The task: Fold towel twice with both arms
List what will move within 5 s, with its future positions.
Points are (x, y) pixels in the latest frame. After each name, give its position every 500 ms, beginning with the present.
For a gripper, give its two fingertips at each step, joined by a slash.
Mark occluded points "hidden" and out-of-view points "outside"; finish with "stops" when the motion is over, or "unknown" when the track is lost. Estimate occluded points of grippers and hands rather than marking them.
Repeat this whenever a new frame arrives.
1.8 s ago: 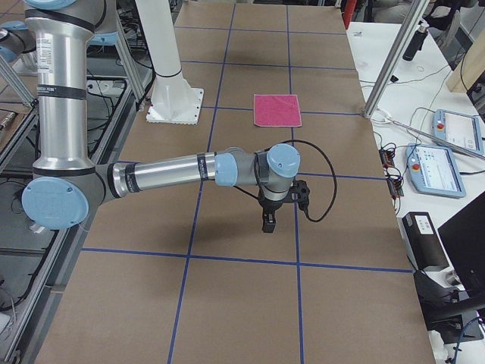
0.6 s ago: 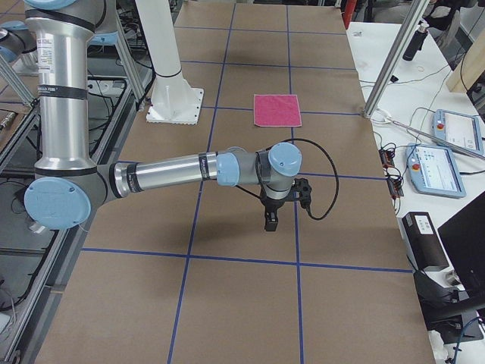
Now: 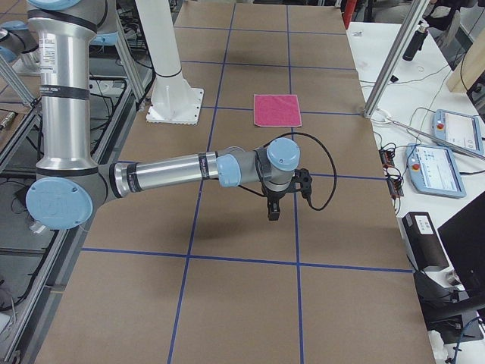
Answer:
robot's left gripper: outside outside outside/(280, 0) outside/(280, 5) (279, 3)/(280, 8) stops
robot's right gripper: (269, 192)/(271, 216) (273, 166)/(270, 188) (270, 132)/(263, 149) (260, 111)/(251, 125) (256, 112)/(247, 123) (257, 115)/(249, 124) (257, 118)/(250, 125) (257, 118)/(252, 125) (257, 120)/(252, 126) stops

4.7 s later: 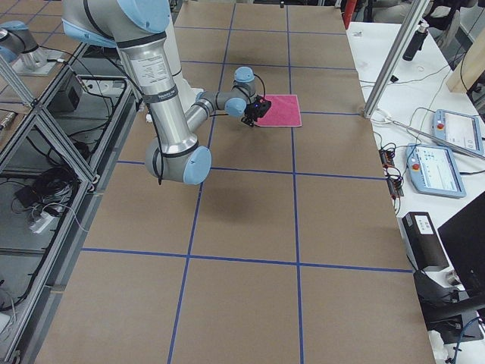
pink and grey towel: (277, 111) (277, 111) (277, 111) (277, 110) (276, 111) (273, 113) (270, 115) stops
robot's left gripper: (278, 4)/(279, 8) (278, 4)/(279, 8) (278, 4)/(279, 8) (279, 4)/(280, 8) (282, 8)/(284, 13) (283, 24)/(288, 29) (268, 44)/(275, 49) (251, 65)/(259, 71) (244, 83)/(250, 90) (241, 92)/(245, 98) (240, 94)/(244, 100)
robot's right gripper: (255, 121)/(252, 126) (255, 122)/(252, 125) (255, 123)/(253, 126) (254, 124)/(254, 124) (253, 120)/(253, 120) (250, 117)/(250, 117) (246, 117)/(246, 117) stops

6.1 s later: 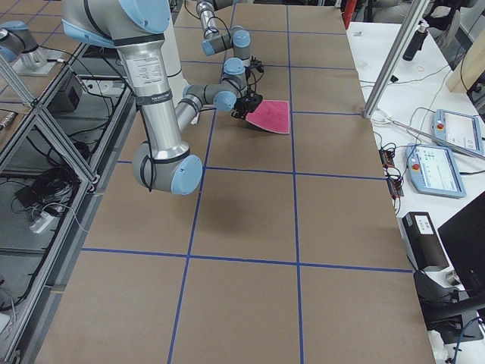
pink and grey towel: (268, 116) (268, 116) (268, 116) (268, 116) (268, 116) (268, 116) (267, 115) (265, 113) (262, 111) (259, 110) (257, 109)
robot's left gripper: (242, 95)/(245, 100) (242, 96)/(245, 100) (242, 96)/(245, 100) (243, 97)/(246, 101) (243, 97)/(246, 101) (243, 98)/(246, 101) (245, 99)/(245, 99) (246, 97)/(246, 97) (243, 87)/(243, 87) (240, 85)/(240, 85) (239, 86)/(239, 86)
robot's right gripper: (243, 118)/(243, 118) (243, 118)/(243, 118) (243, 119)/(243, 119) (243, 119)/(243, 119) (243, 119)/(243, 119) (243, 119)/(243, 119) (243, 119)/(243, 119) (243, 119)/(243, 119) (242, 117)/(242, 117) (238, 113)/(238, 113) (234, 110)/(234, 110)

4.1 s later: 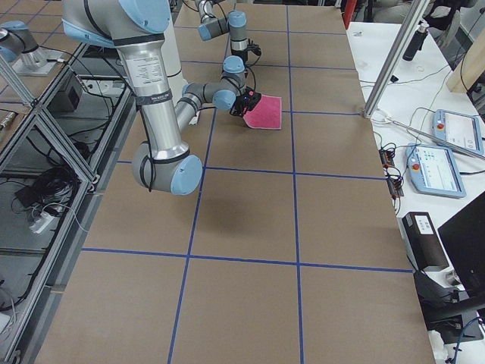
robot's left gripper: (242, 85)/(242, 85) (239, 85)/(239, 85) (239, 86)/(239, 86) (247, 88)/(247, 88) (258, 90)/(258, 90) (261, 90)/(261, 90) (267, 91)/(267, 91) (270, 90)/(270, 90) stops
robot's right gripper: (241, 116)/(241, 116) (237, 112)/(237, 112) (234, 109)/(234, 109) (243, 112)/(243, 112) (251, 114)/(251, 114) (256, 117)/(256, 117) (261, 116)/(261, 116) (263, 117)/(263, 117) (265, 118)/(265, 118) (268, 119)/(268, 119) (270, 118)/(270, 118)

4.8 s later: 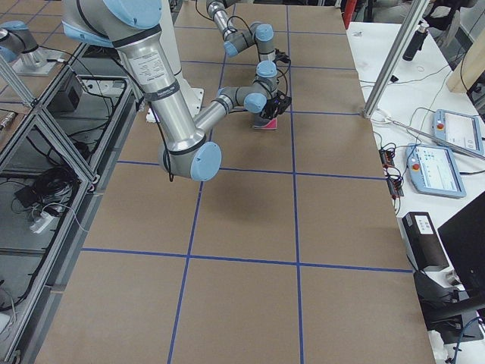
robot's left gripper: (271, 93)/(271, 93) (272, 93)/(272, 93) (273, 92)/(273, 92) (273, 92)/(273, 92) (273, 91)/(274, 92) (273, 88)/(278, 91) (274, 82)/(283, 87) stops
robot's right gripper: (270, 118)/(270, 118) (271, 119)/(271, 119) (272, 119)/(272, 119) (272, 118)/(272, 118) (274, 117)/(273, 117) (279, 113)/(272, 121) (278, 109)/(267, 121) (266, 113)/(254, 121) (259, 121)/(251, 125) stops

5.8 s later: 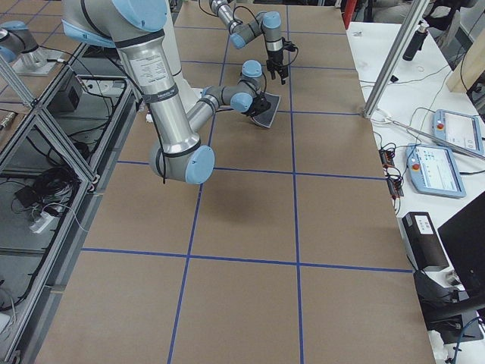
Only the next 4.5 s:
pink and grey towel: (264, 110) (257, 108) (249, 106) (244, 104) stops
robot's left gripper: (273, 80)/(282, 84) (270, 76)/(279, 80) (269, 76)/(278, 79) (269, 76)/(278, 79) (265, 73)/(274, 77) (255, 72)/(265, 74) (239, 78)/(249, 78) (223, 86)/(232, 87) (213, 92)/(221, 92) (213, 96)/(220, 96)
robot's right gripper: (251, 115)/(251, 115) (238, 107)/(238, 107) (227, 97)/(227, 98) (224, 92)/(224, 92) (229, 89)/(222, 92) (251, 87)/(237, 94) (267, 94)/(252, 103) (273, 99)/(258, 108) stops

